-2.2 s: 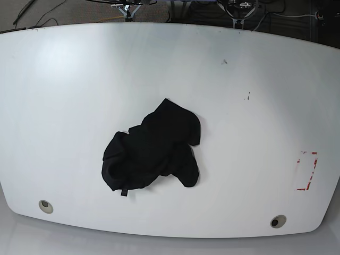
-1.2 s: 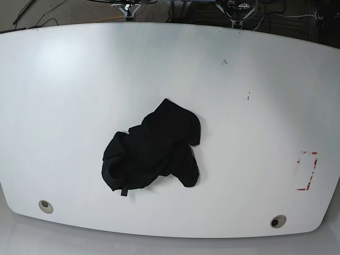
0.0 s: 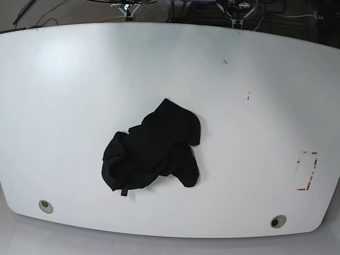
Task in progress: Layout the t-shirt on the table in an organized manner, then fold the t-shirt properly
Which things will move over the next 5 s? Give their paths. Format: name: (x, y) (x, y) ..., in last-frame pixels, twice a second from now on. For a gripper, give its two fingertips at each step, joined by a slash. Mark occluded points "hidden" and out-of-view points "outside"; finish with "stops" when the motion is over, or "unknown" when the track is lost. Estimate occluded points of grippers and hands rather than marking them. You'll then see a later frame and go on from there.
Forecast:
robot's left gripper: (235, 15)/(235, 15) (235, 13)/(235, 13) (236, 12)/(236, 12) (235, 12)/(235, 12) (235, 10)/(235, 10) (235, 10)/(235, 10) stops

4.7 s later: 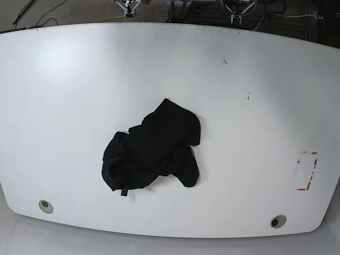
robot's left gripper: (234, 8)/(234, 8) (234, 8)/(234, 8) (232, 5)/(232, 5) (232, 5)/(231, 5) (234, 5)/(228, 4) outside outside outside outside outside outside
robot's right gripper: outside outside outside outside (138, 4)/(138, 4) outside outside outside outside outside outside

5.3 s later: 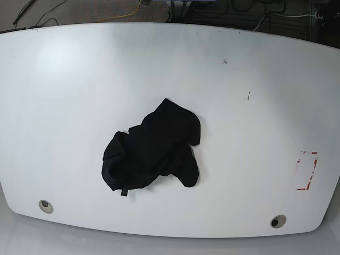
robot's left gripper: (278, 6)/(260, 3) (291, 18)/(272, 17) (298, 31)/(279, 30) (296, 42)/(277, 42) (289, 58)/(270, 59) (288, 79)/(268, 80) (277, 100)/(257, 101) (265, 122)/(244, 120) (280, 136)/(259, 136) (296, 143)/(275, 143) (304, 143)/(284, 144)
robot's right gripper: outside outside (114, 6)/(102, 6) (110, 20)/(98, 20) (106, 38)/(93, 38) (98, 58)/(85, 57) (97, 82)/(85, 82) (100, 110)/(87, 110) (116, 132)/(104, 130) (132, 131)/(121, 129) (150, 131)/(139, 129)

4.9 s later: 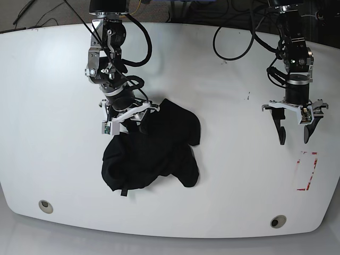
black t-shirt: (153, 149) (153, 149) (153, 149) (153, 149) (153, 149) (151, 148) (149, 147) (140, 138) (129, 133) (120, 137) (111, 143)
robot's left gripper: (304, 143)/(284, 144) (308, 142)/(287, 143) (307, 141)/(286, 142) (307, 140)/(286, 141) (307, 140)/(287, 141) (307, 140)/(287, 141) (307, 140)/(287, 141) (307, 140)/(286, 141) (302, 141)/(281, 141) (300, 141)/(279, 141) (277, 143)/(256, 140)
robot's right gripper: (148, 133)/(137, 131) (154, 123)/(143, 121) (161, 126)/(150, 125) (158, 127)/(157, 127) (158, 127)/(157, 127) (156, 128)/(155, 128) (137, 124)/(136, 124) (109, 110)/(108, 110) (89, 117)/(89, 117) (74, 138)/(74, 138) (56, 172)/(55, 172)

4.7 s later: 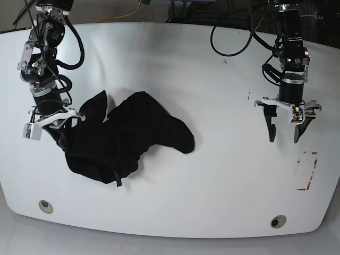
black t-shirt: (118, 139) (107, 145) (97, 152) (92, 155) (88, 159) (88, 159) (88, 158) (88, 157) (88, 159) (89, 161) (91, 161)
robot's left gripper: (294, 142)/(273, 142) (270, 143)/(249, 139) (239, 144)/(218, 136) (195, 138)/(175, 126) (170, 128)/(153, 115) (151, 128)/(136, 114) (142, 129)/(129, 115) (136, 130)/(123, 115) (138, 135)/(124, 122) (140, 136)/(140, 136) (156, 155)/(156, 155)
robot's right gripper: (68, 150)/(67, 150) (49, 184)/(49, 183) (38, 207)/(38, 207) (33, 219)/(32, 219) (34, 221)/(33, 221) (38, 218)/(37, 218) (37, 218)/(36, 218) (40, 218)/(39, 218) (41, 215)/(40, 215) (41, 215)/(40, 215) (44, 212)/(43, 212)

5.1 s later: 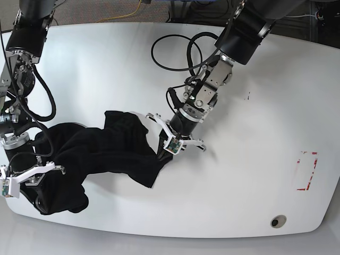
robot's left gripper: (161, 160)/(161, 160) (199, 174)/(198, 174) (230, 189)/(230, 189) (194, 163)/(173, 149) (172, 149)/(154, 131) (181, 152)/(165, 135) (171, 144)/(158, 125) (167, 139)/(154, 120) (167, 147)/(153, 129) (163, 147)/(155, 136) (167, 148)/(167, 148)
robot's right gripper: (45, 212)/(44, 212) (46, 210)/(45, 210) (54, 210)/(53, 210) stops

